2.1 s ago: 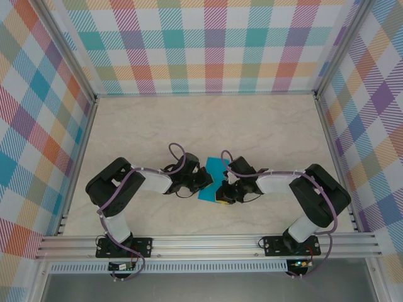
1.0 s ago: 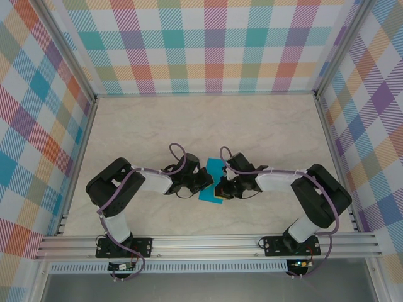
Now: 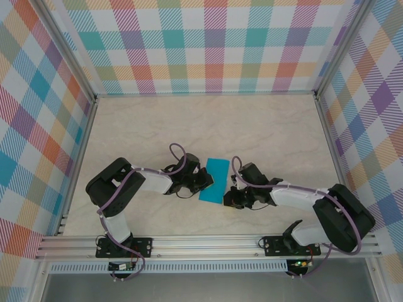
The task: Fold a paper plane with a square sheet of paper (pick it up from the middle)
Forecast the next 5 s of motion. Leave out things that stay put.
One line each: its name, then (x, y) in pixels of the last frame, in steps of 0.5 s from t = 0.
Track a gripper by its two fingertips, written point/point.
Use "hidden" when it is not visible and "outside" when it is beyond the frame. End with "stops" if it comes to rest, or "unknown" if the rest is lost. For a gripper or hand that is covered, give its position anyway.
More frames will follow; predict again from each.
robot's left gripper: (213, 183)/(213, 183) (213, 183)/(213, 183) (212, 185)/(212, 185) (210, 183)/(210, 183) (208, 177)/(208, 177) (201, 171)/(201, 171) (205, 167)/(205, 167) (205, 178)/(205, 178) stops
robot's right gripper: (223, 204)/(224, 204) (216, 195)/(216, 196) (215, 196)/(216, 196) (216, 196)/(216, 196) (216, 197)/(216, 197) (216, 197)/(216, 197) (215, 196)/(215, 196) (215, 196)/(215, 196) (208, 185)/(209, 185) (208, 188)/(208, 188) (213, 196)/(215, 196)

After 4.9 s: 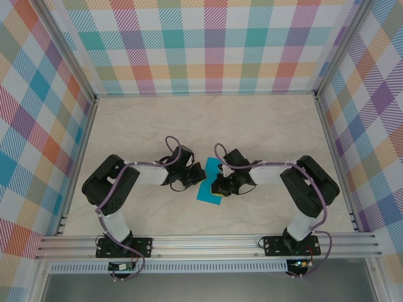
turquoise sheet of paper: (213, 181) (213, 181) (213, 181) (213, 181) (213, 181) (212, 181) (212, 181) (212, 181) (224, 178) (236, 175) (247, 172)
robot's left gripper: (205, 178)/(205, 178) (205, 178)/(205, 178) (205, 178)/(205, 178) (205, 178)/(205, 178) (206, 178)/(206, 178) (204, 179)/(204, 179) (204, 180)/(204, 180) (204, 180)/(204, 180) (200, 175)/(200, 174) (181, 173)/(183, 172) (153, 179)/(170, 168)
robot's right gripper: (211, 193)/(213, 194) (219, 203)/(221, 203) (212, 196)/(214, 196) (216, 203)/(218, 203) (223, 194)/(229, 196) (219, 185)/(225, 189) (216, 182)/(221, 185) (216, 184)/(221, 187) (214, 184)/(218, 186) (216, 178)/(216, 178) (246, 168)/(247, 168)

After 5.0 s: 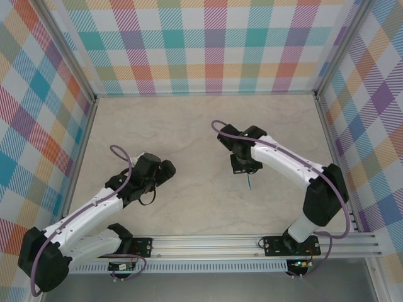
turquoise sheet of paper: (247, 172) (225, 181) (215, 182) stops
robot's left gripper: (153, 179)/(170, 168) (144, 182)/(162, 168) (150, 183)/(168, 170) (174, 180)/(189, 172) (190, 173)/(199, 168) (206, 169)/(211, 166) stops
robot's right gripper: (246, 168)/(247, 168) (217, 184)/(221, 183) (206, 181)/(214, 182) (207, 188)/(209, 188) (206, 187)/(209, 189) (219, 180)/(224, 183) (222, 188)/(229, 192) (221, 189)/(227, 193) (220, 188)/(224, 191) (222, 187)/(227, 190) (218, 186)/(222, 188)

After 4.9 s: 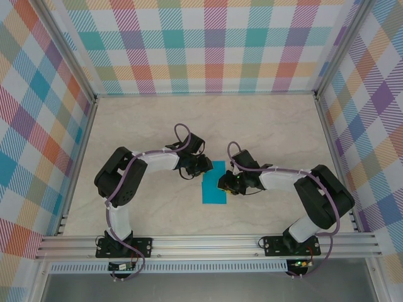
robot's right gripper: (219, 187)/(223, 189) (222, 187)/(228, 191) (223, 192)/(230, 196) (220, 197)/(227, 201) (219, 197)/(225, 200) (212, 187)/(219, 190) (217, 183)/(225, 186) (216, 183)/(222, 186) (210, 182)/(218, 186) (213, 176)/(221, 180) (211, 172)/(219, 176)

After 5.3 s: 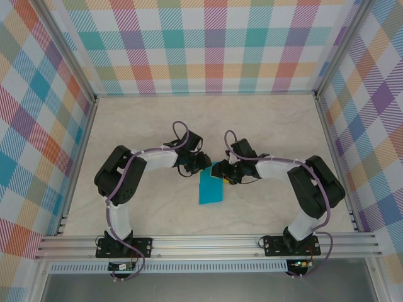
robot's left gripper: (204, 169)/(209, 166) (203, 170)/(209, 167) (195, 170)/(203, 168) (200, 191)/(209, 197) (212, 200)/(222, 211) (213, 197)/(218, 202) (212, 195)/(212, 195) (206, 194)/(206, 194) (204, 195)/(204, 195) (204, 196)/(204, 196) (205, 191)/(205, 191)
robot's right gripper: (212, 175)/(219, 179) (214, 179)/(218, 181) (215, 178)/(216, 178) (213, 177)/(216, 179) (212, 177)/(213, 178) (212, 177)/(213, 179) (212, 178)/(214, 179) (217, 171)/(223, 175) (213, 169)/(214, 170) (213, 173)/(214, 174) (214, 173)/(215, 173)

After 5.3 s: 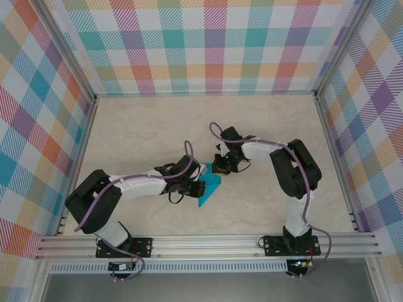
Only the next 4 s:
robot's right gripper: (214, 173)/(215, 173) (214, 173)/(215, 173) (213, 173)/(215, 173) (213, 173)/(215, 173) (213, 173)/(215, 173) (213, 173)/(215, 174) (213, 173)/(215, 174) (213, 173)/(216, 173) (219, 182)/(219, 182)

